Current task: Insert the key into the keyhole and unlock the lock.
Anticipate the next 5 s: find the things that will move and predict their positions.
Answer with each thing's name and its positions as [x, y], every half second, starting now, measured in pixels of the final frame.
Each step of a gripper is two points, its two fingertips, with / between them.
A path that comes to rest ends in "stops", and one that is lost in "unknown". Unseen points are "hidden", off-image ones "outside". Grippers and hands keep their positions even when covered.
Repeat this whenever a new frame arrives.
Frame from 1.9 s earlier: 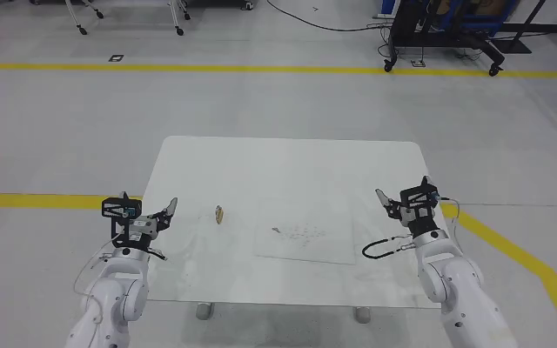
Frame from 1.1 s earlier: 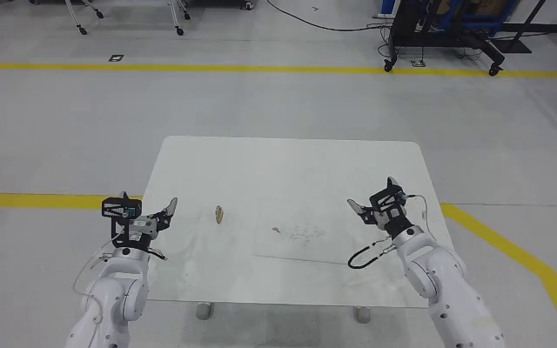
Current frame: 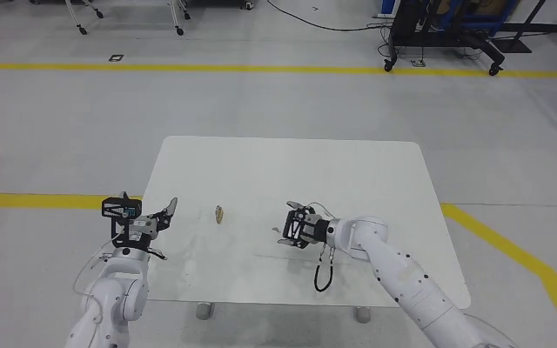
small silver key: [276, 230] hidden hidden hidden hidden hidden [278, 222] [282, 215] [277, 213] [275, 211] [266, 202]
clear plastic sheet: [305, 230] [305, 230] [305, 230] [304, 230] [303, 231] [302, 232] [301, 227] [300, 220] stops
robot's left gripper: [125, 194]/[181, 200] [125, 194]/[181, 200] [125, 194]/[181, 200] [125, 194]/[181, 200] [171, 189]/[221, 212] [221, 181]/[260, 212] [240, 186]/[271, 219] [226, 170]/[263, 198] [179, 167]/[226, 189] [179, 167]/[226, 189] [200, 171]/[227, 190]
robot's right gripper: [279, 246]/[291, 202] [273, 247]/[278, 213] [272, 231]/[272, 229] [272, 230]/[272, 229] [265, 227]/[265, 227] [269, 228]/[269, 227] [275, 223]/[275, 223] [283, 215]/[283, 214] [269, 211]/[270, 211] [274, 209]/[274, 209] [273, 196]/[273, 195]

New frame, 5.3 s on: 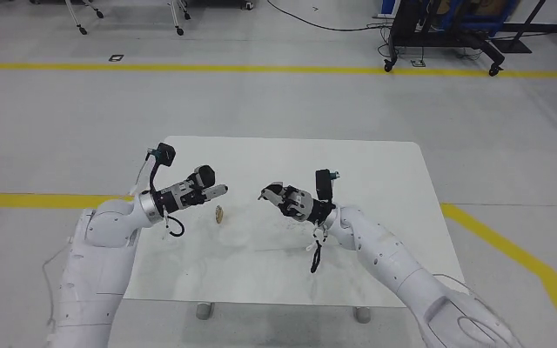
small silver key: [261, 197] [256, 195] [252, 194] [247, 193] [246, 192] [245, 190] [243, 191] [243, 191] [242, 190] [242, 190] [243, 195]
robot's left gripper: [213, 172]/[225, 190] [236, 178]/[240, 193] [243, 185]/[245, 196] [244, 189]/[246, 198] [245, 193]/[245, 194] [239, 188]/[240, 188] [239, 185]/[238, 195] [241, 192]/[241, 194] [239, 192]/[239, 192] [238, 192]/[238, 192] [240, 197]/[240, 197]
robot's right gripper: [263, 191]/[263, 191] [251, 188]/[251, 187] [251, 181]/[251, 181] [247, 186]/[247, 186] [246, 187]/[246, 187] [247, 188]/[247, 187] [246, 189]/[246, 188] [244, 189]/[244, 189] [244, 194]/[245, 186] [249, 211]/[252, 178] [251, 218]/[258, 186]

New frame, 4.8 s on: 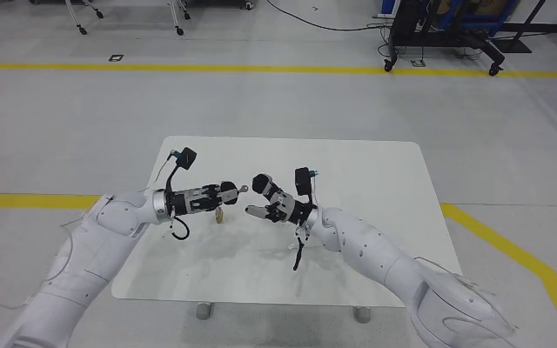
small silver key: [242, 190] [245, 202] [247, 209] [250, 209] [265, 196] [271, 191] stops
brass padlock: [219, 214] [219, 214] [219, 214] hidden [219, 214] [219, 214] [219, 214] [219, 214] [219, 214] [221, 213] [223, 201]
robot's left gripper: [239, 192]/[239, 192] [242, 203]/[242, 204] [246, 209]/[246, 209] [248, 209]/[248, 210] [230, 190]/[234, 208] [215, 178]/[222, 192] [185, 190]/[220, 209] [204, 200]/[230, 212] [211, 207]/[226, 213] [220, 210]/[221, 211] [224, 202]/[225, 203]
robot's right gripper: [248, 212]/[255, 179] [250, 221]/[257, 190] [248, 213]/[253, 197] [250, 206]/[250, 206] [262, 197]/[262, 197] [274, 189]/[274, 189] stops

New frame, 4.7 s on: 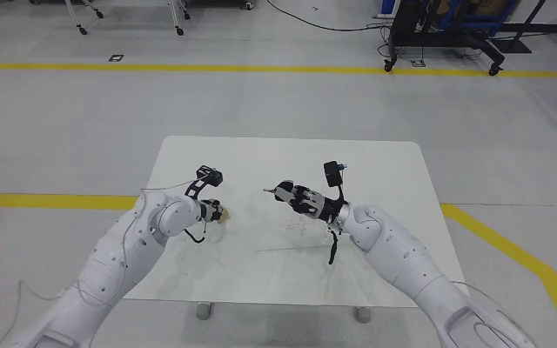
small silver key: [271, 191] [271, 191] [271, 176] [255, 170] [244, 173] [253, 169] [264, 170] [274, 175] [283, 183] [285, 185] [279, 181]
brass padlock: [222, 213] [224, 193] [228, 189] [240, 196] [229, 197] [236, 196] [246, 182] [254, 168] [260, 161] [266, 165] [269, 168]
robot's left gripper: [221, 210]/[222, 210] [231, 185]/[231, 185] [225, 182]/[226, 183] [239, 193]/[239, 193] [235, 188]/[235, 188] [241, 188]/[241, 188] [248, 195]/[248, 194] [261, 157]/[261, 157] [266, 154]/[267, 153] [268, 158]/[268, 158] [270, 163]/[270, 162]
robot's right gripper: [274, 189]/[274, 189] [274, 189]/[274, 189] [276, 177]/[276, 176] [256, 170]/[256, 169] [242, 177]/[242, 177] [252, 171]/[252, 170] [267, 174]/[267, 174] [282, 179]/[282, 179] [286, 182]/[286, 182] [290, 185]/[290, 185] [284, 180]/[284, 180]

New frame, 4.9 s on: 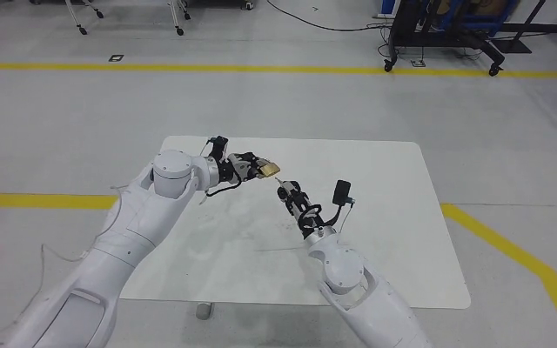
small silver key: [279, 182] [280, 180] [281, 176] [283, 167] [281, 163] [276, 168] [275, 169] [278, 169] [282, 169] [280, 173] [275, 192]
brass padlock: [268, 168] [270, 170] [273, 170] [273, 160] [272, 156] [271, 157] [271, 159] [272, 159] [274, 158] [273, 161] [273, 180]
robot's left gripper: [270, 162]/[270, 162] [272, 165]/[273, 165] [275, 168]/[275, 167] [273, 160]/[273, 160] [273, 146]/[273, 146] [273, 149]/[273, 149] [274, 150]/[274, 150] [275, 151]/[275, 151] [277, 150]/[277, 150] [272, 144]/[272, 143] [274, 156]/[275, 156]
robot's right gripper: [284, 181]/[284, 181] [284, 178]/[284, 178] [285, 175]/[285, 176] [286, 168]/[286, 181] [287, 166]/[280, 197] [282, 168]/[271, 187] [277, 171]/[274, 175] [275, 173]/[275, 173] [283, 173]/[283, 173] [284, 170]/[280, 176] [368, 149]/[320, 180]

